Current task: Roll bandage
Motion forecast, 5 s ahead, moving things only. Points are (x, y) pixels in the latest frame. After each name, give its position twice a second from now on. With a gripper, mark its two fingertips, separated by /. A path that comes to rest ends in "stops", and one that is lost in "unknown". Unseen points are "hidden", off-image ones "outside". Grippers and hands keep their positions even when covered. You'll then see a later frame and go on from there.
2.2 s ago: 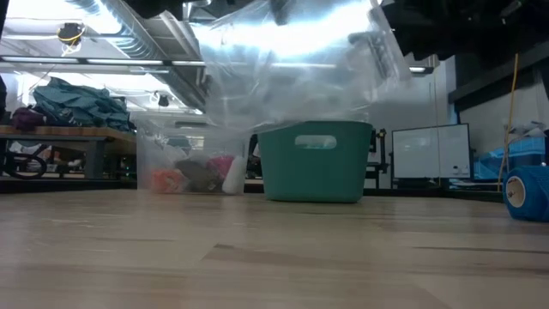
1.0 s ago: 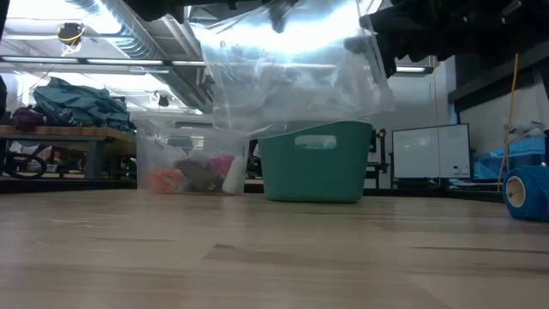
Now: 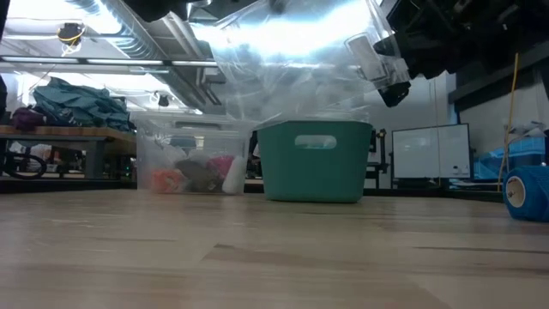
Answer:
clear plastic bag: (300, 54) (294, 53) (287, 54) (281, 64) (289, 61) (297, 57) (335, 53) (382, 50) (398, 47) (418, 62) (429, 73)
robot's left gripper: outside outside outside outside outside outside (342, 3)/(344, 1) (347, 60)/(349, 58) outside outside (416, 31)/(429, 11)
robot's right gripper: (375, 52)/(359, 75) (367, 63)/(366, 65) (358, 74)/(358, 74) (344, 89)/(344, 89) (327, 51)/(327, 51) (339, 47)/(339, 47) (384, 21)/(384, 21) (449, 24)/(449, 24) (444, 37)/(444, 37) (505, 54)/(505, 54) (482, 72)/(482, 72)

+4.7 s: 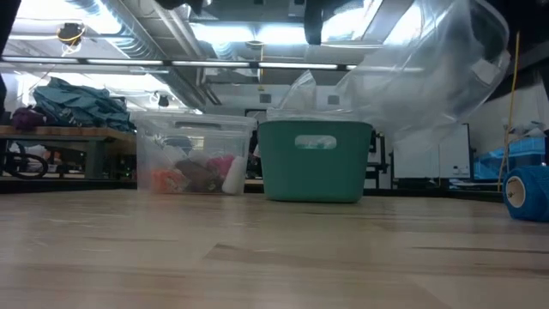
robot's left gripper: outside (457, 65)/(483, 40) (470, 143)/(496, 114) (478, 142)/(504, 110) (532, 174)/outside (544, 181)/outside outside (520, 190)/outside (521, 190)/outside (532, 192)/outside (542, 194)/outside
robot's right gripper: (493, 62)/(492, 62) (479, 73)/(479, 73) (479, 72)/(479, 73) (470, 68)/(470, 68) (461, 61)/(461, 61) (459, 60)/(459, 60) (462, 58)/(462, 58) stops

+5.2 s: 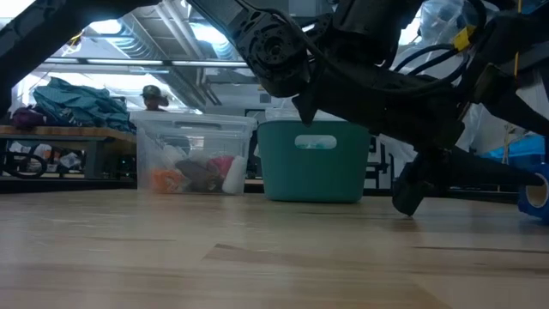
clear plastic bag: (427, 77) (427, 77) (429, 77) (421, 85) (395, 95) (388, 95) (389, 97) (394, 104) (404, 111) (429, 110) (436, 107)
robot's left gripper: (547, 196)/outside outside outside outside outside outside (399, 6)/outside (375, 63)/(398, 59) (377, 65)/(392, 63) (383, 58)/(395, 56) (377, 71)/(380, 71)
robot's right gripper: (461, 56)/(461, 56) (461, 56)/(461, 56) (463, 55)/(463, 55) (464, 54)/(464, 54) (431, 65)/(431, 65) (429, 65)/(429, 65) (425, 67)/(425, 67) (415, 63)/(415, 63) (423, 59)/(423, 59) (443, 41)/(443, 42) (447, 38)/(447, 38)

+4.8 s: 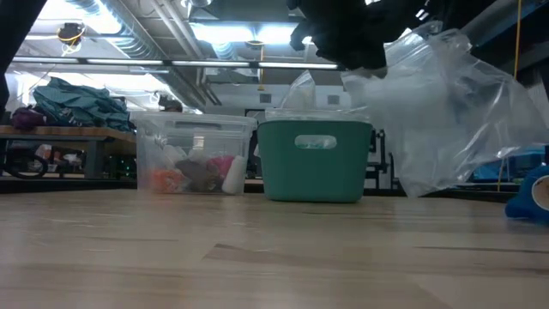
clear plastic bag: (443, 110) (426, 103) (361, 93) (285, 82) (254, 75) (253, 72) (252, 70) (252, 70) (252, 70) (252, 70) (261, 70)
blue bandage roll: (543, 193) (543, 193) (543, 193) (543, 193) (543, 193) (543, 193) (542, 190) (540, 186) (537, 182) (514, 169) (448, 119)
robot's left gripper: (372, 72)/(383, 73) (379, 68)/(379, 68) (324, 35)/(324, 35) (259, 14)/(259, 14) outside stops
robot's right gripper: (447, 38)/(446, 38) (447, 34)/(440, 39) outside outside outside outside outside outside/(546, 174) outside outside (439, 74)/(439, 75)

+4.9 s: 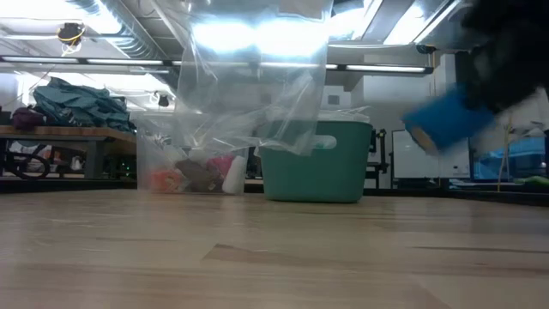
clear plastic bag: (253, 70) (294, 66) (353, 64) (352, 69) (336, 70) (296, 45) (286, 27) (270, 2) (287, 9) (352, 36) (397, 43)
blue bandage roll: (448, 119) hidden hidden hidden (364, 1) (360, 3) (358, 3) (330, 0) hidden hidden (407, 90)
robot's right gripper: (472, 118)/(471, 119) outside outside outside outside outside outside outside outside outside outside

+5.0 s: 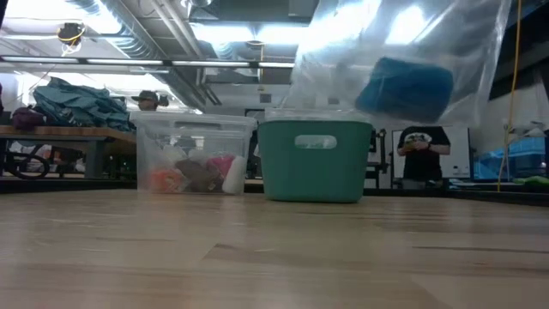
clear plastic bag: (397, 43) (300, 30) (184, 56) (255, 60) (296, 62) (295, 57) (293, 50) stops
blue bandage roll: (407, 90) (304, 84) (174, 112) (258, 118) (309, 119) (308, 113) (305, 107) (307, 106) (304, 107) stops
robot's left gripper: outside outside outside (235, 10)/(235, 10) outside outside outside stops

